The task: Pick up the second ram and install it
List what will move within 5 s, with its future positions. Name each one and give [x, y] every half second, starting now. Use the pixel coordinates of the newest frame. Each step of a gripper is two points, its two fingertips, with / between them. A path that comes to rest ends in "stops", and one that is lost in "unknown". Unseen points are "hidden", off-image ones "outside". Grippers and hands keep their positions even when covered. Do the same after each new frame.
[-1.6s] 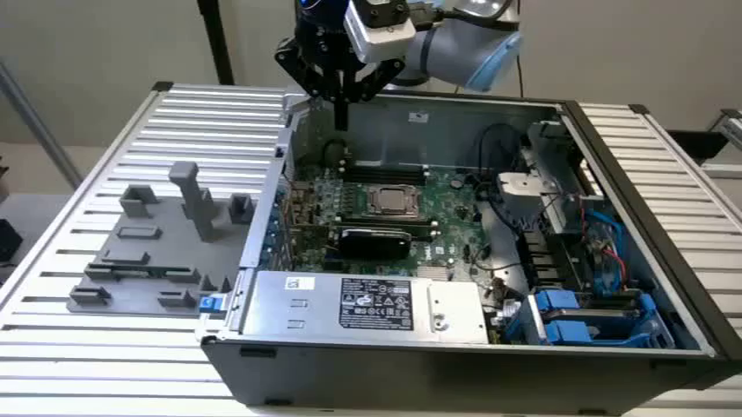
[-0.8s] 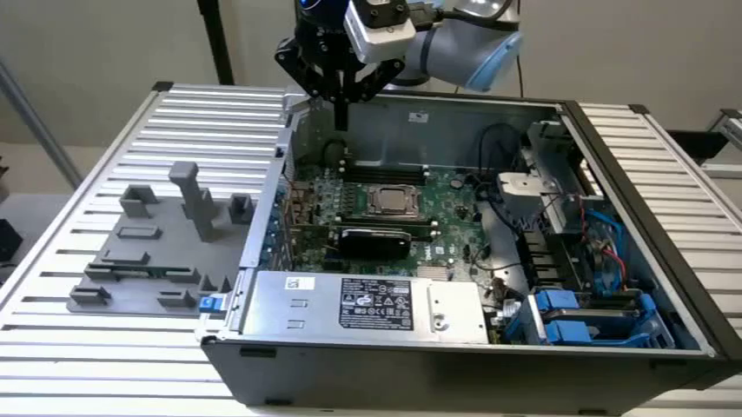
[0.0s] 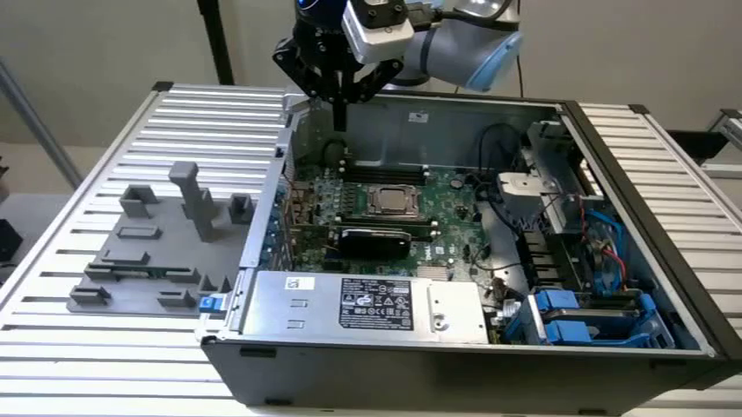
gripper: [341, 127]/[341, 127] [329, 131]/[329, 131] [310, 134]/[310, 134] [289, 138]/[289, 138] [268, 142]/[268, 142] [246, 145]/[246, 145] [224, 147]/[224, 147] [202, 148]/[202, 148] [181, 149]/[181, 149] [160, 151]/[160, 151] [140, 156]/[140, 156]

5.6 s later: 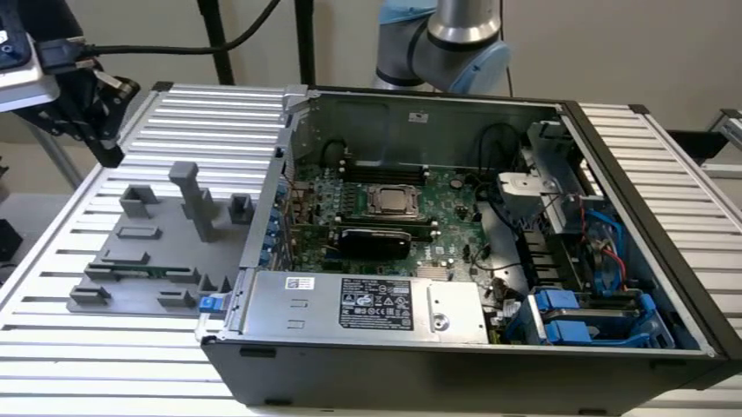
gripper: [117, 162]/[117, 162] [106, 166]/[106, 166] [103, 168]/[103, 168] [102, 168]/[102, 168] [102, 168]/[102, 168] [102, 168]/[102, 168] [102, 168]/[102, 168] [103, 168]/[103, 168] [104, 170]/[104, 170] stops

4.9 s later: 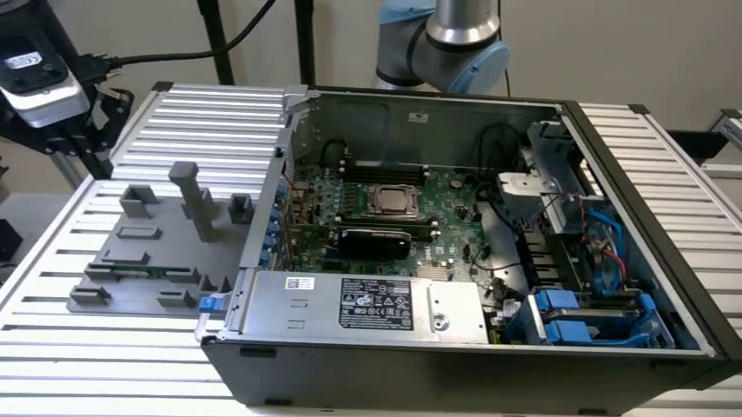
gripper: [105, 174]/[105, 174] [106, 176]/[106, 176] [107, 178]/[107, 178] [108, 180]/[108, 180] [108, 183]/[108, 183] [109, 185]/[109, 185] [109, 187]/[109, 187] [110, 189]/[110, 189] [110, 192]/[110, 192] stops

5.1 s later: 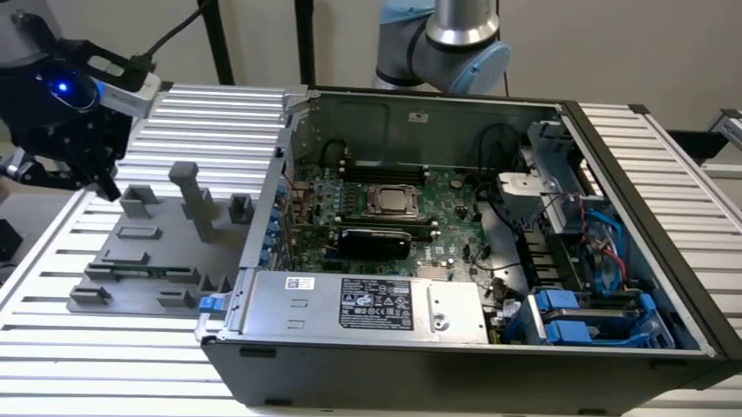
gripper: [111, 196]/[111, 196] [111, 198]/[111, 198] [111, 201]/[111, 201] [112, 204]/[112, 204] [115, 209]/[115, 209] [118, 214]/[118, 214] [126, 206]/[110, 229] [134, 193]/[100, 246] [136, 198]/[103, 252] [138, 204]/[106, 258] [140, 210]/[108, 264]

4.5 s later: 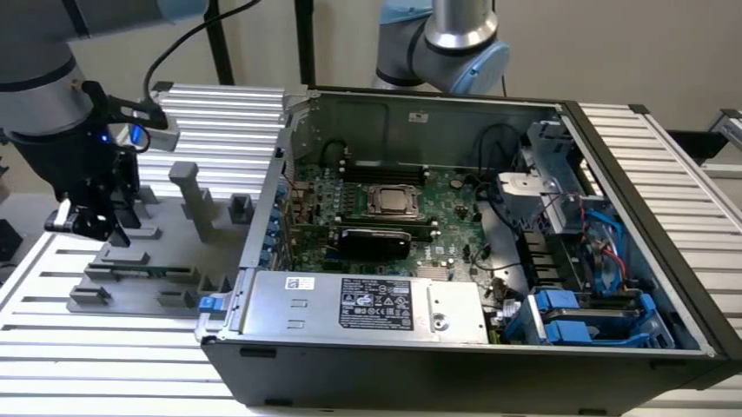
gripper: [138, 204]/[106, 258] [140, 210]/[108, 264] [143, 215]/[111, 269] [144, 221]/[113, 275] [147, 226]/[116, 280] [149, 230]/[119, 284] [151, 235]/[122, 289] [153, 238]/[124, 292] [154, 239]/[127, 293] stops

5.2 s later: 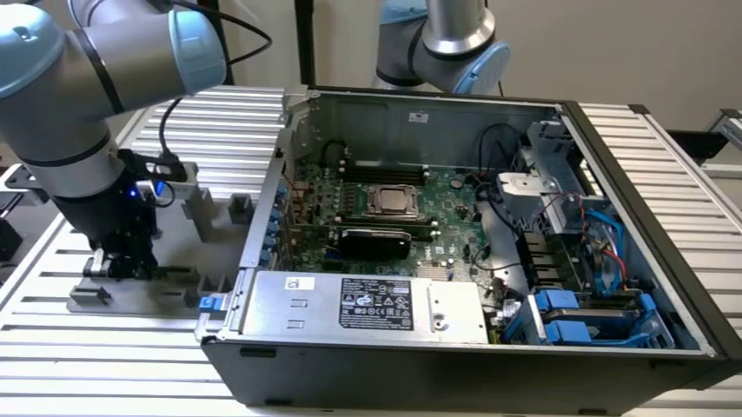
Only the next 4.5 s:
gripper: [155, 242]/[130, 295] [156, 242]/[131, 295] [148, 273]/[148, 273] [148, 273]/[148, 273] [148, 273]/[148, 273] [148, 273]/[148, 273] [148, 272]/[148, 272] [147, 271]/[147, 271] [145, 267]/[145, 267] [141, 260]/[141, 260]

